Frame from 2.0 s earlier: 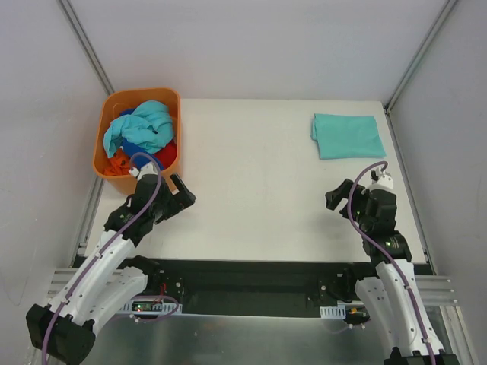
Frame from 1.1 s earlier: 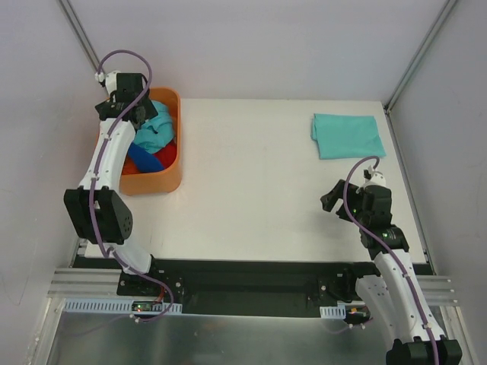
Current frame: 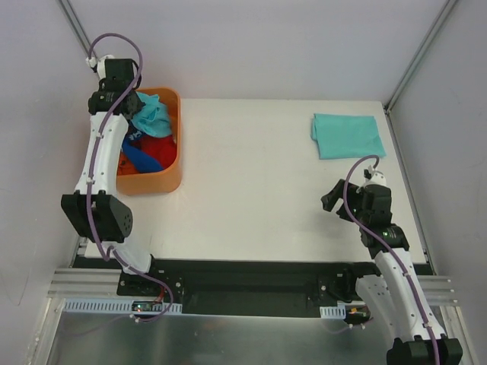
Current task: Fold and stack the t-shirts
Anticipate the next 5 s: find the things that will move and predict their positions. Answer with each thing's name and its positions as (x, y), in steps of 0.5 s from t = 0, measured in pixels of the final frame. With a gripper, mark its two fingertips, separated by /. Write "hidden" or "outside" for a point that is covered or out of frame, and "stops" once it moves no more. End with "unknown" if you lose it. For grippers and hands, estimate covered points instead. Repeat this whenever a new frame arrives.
turquoise t-shirt: (145, 116) (179, 104) (249, 139) (297, 185) (278, 203) (277, 204) (277, 204) (276, 200) (290, 198) (286, 201) (273, 201)
robot's left gripper: (131, 108)/(132, 108) (163, 63)/(164, 63) (259, 74)/(259, 75) (273, 131)/(274, 131) (212, 195)/(236, 196) (201, 215)/(225, 212) (221, 217)/(223, 217) (223, 204)/(223, 204) (185, 168)/(186, 168) (143, 176)/(143, 176) (201, 154)/(206, 153)
robot's right gripper: (323, 198)/(345, 206) (323, 197)/(345, 205) (325, 196)/(348, 204) (333, 198)/(357, 208) (334, 203)/(358, 215) (339, 208)/(361, 225) (333, 217)/(348, 229) (337, 217)/(337, 217) (386, 178)/(386, 178) (421, 197)/(421, 197) (361, 187)/(365, 189)

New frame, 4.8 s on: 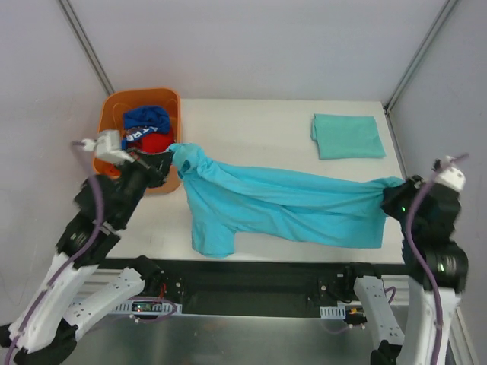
turquoise t-shirt: (274, 204) (272, 197) (272, 196) (272, 196) (272, 196) (273, 195) (273, 195) (273, 195) (272, 194) (280, 194) (279, 205)
robot's left gripper: (172, 151)/(172, 151) (202, 153)/(228, 148) (194, 186)/(220, 182) (187, 238)/(210, 229) (204, 230)/(209, 228) (206, 220)/(206, 220) (202, 220)/(203, 220) (202, 221)/(203, 220) (201, 218)/(202, 218) (196, 191)/(196, 191) (143, 145)/(143, 145)
robot's right gripper: (389, 189)/(389, 189) (347, 174)/(369, 184) (370, 182)/(394, 201) (365, 208)/(388, 227) (361, 209)/(385, 228) (353, 219)/(376, 238) (344, 238)/(357, 251) (349, 233)/(360, 244) (352, 230)/(353, 231) (362, 203)/(362, 203) (423, 180)/(423, 180)

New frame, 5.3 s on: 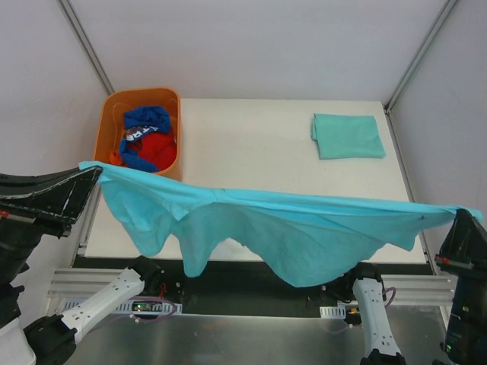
turquoise t-shirt: (266, 224) (263, 215) (261, 217) (260, 215) (261, 214) (263, 209) (266, 196) (269, 189) stops
robot's left gripper: (98, 161)/(98, 162) (138, 86)/(139, 86) (207, 132)/(232, 135) (207, 135)/(233, 136) (216, 164)/(240, 165) (219, 158)/(242, 156) (222, 147)/(243, 143) (223, 135)/(244, 130) (213, 181)/(241, 182) (201, 264)/(219, 262) (207, 268)/(219, 266)
robot's right gripper: (467, 208)/(467, 208) (432, 161)/(432, 161) (354, 158)/(374, 168) (348, 166)/(372, 179) (338, 186)/(360, 197) (337, 172)/(360, 181) (340, 160)/(362, 168) (342, 153)/(364, 160) (356, 182)/(380, 199) (353, 206)/(376, 223) (359, 213)/(380, 233)

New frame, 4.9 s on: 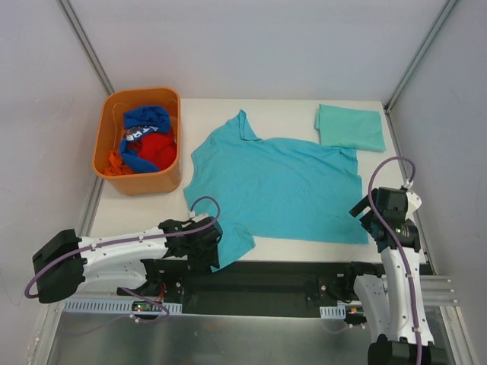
turquoise t-shirt: (269, 189) (269, 189) (269, 188) (270, 187) (271, 186) (271, 183) (271, 179) (271, 174) (271, 172) (270, 174) (270, 178)
robot's left gripper: (206, 268)/(219, 266) (218, 265)/(219, 264) (226, 251)/(227, 251) (227, 245)/(228, 245) (226, 234)/(227, 234) (225, 222)/(226, 222) (224, 188)/(224, 188) (218, 161)/(218, 161) (217, 153)/(220, 152) (210, 149)/(234, 144) (216, 193)/(239, 187)
robot's right gripper: (358, 212)/(379, 232) (353, 226)/(372, 248) (342, 236)/(356, 255) (347, 238)/(355, 248) (352, 238)/(352, 238) (351, 224)/(351, 224) (351, 208)/(351, 208) (353, 193)/(353, 193) (352, 186)/(353, 187) (339, 173)/(361, 187) (307, 191)/(328, 202)

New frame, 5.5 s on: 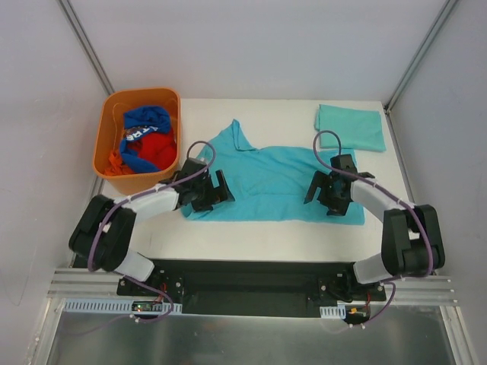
turquoise t-shirt: (269, 182) (265, 200) (264, 209) (263, 216) stops
robot's left gripper: (211, 209)/(233, 201) (206, 246)/(228, 237) (221, 210)/(247, 207) (225, 211)/(235, 212) (229, 213)/(229, 213) (240, 209)/(240, 209) (231, 199)/(256, 205) (210, 145)/(235, 141) (222, 148)/(235, 146) (228, 151)/(229, 150) (221, 148)/(222, 148)
robot's right gripper: (305, 203)/(327, 214) (311, 234)/(335, 245) (322, 215)/(348, 224) (325, 216)/(352, 223) (324, 215)/(351, 221) (324, 214)/(351, 221) (326, 213)/(353, 220) (335, 183)/(359, 195) (334, 184)/(358, 195) (337, 179)/(361, 190) (339, 165)/(356, 173)

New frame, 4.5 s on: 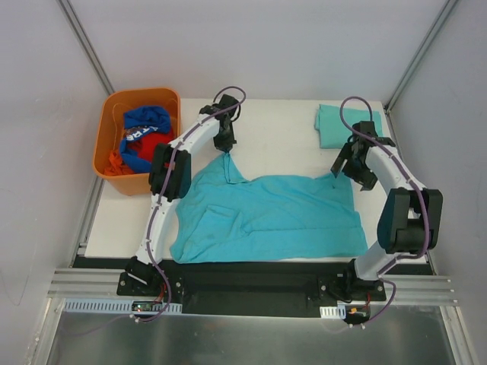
turquoise t-shirt: (263, 216) (263, 216) (265, 217) (265, 218) (269, 222) (270, 228) (269, 230) (269, 230) (270, 230) (275, 226) (267, 225)
robot's left gripper: (228, 151)/(228, 151) (221, 149)/(222, 148) (218, 167)/(219, 167) (216, 171)/(217, 170) (208, 188)/(208, 187) (198, 209)/(199, 209) (197, 220)/(197, 219) (185, 246)/(209, 234) (203, 229)/(228, 220) (218, 220)/(242, 211) (211, 212)/(233, 201)
robot's right gripper: (338, 177)/(361, 188) (339, 165)/(355, 173) (345, 170)/(350, 172) (349, 174)/(349, 174) (355, 176)/(355, 176) (366, 188)/(366, 188) (371, 199)/(371, 199) (360, 213)/(383, 222) (312, 203)/(336, 212) (304, 211)/(327, 219) (271, 213)/(294, 208)

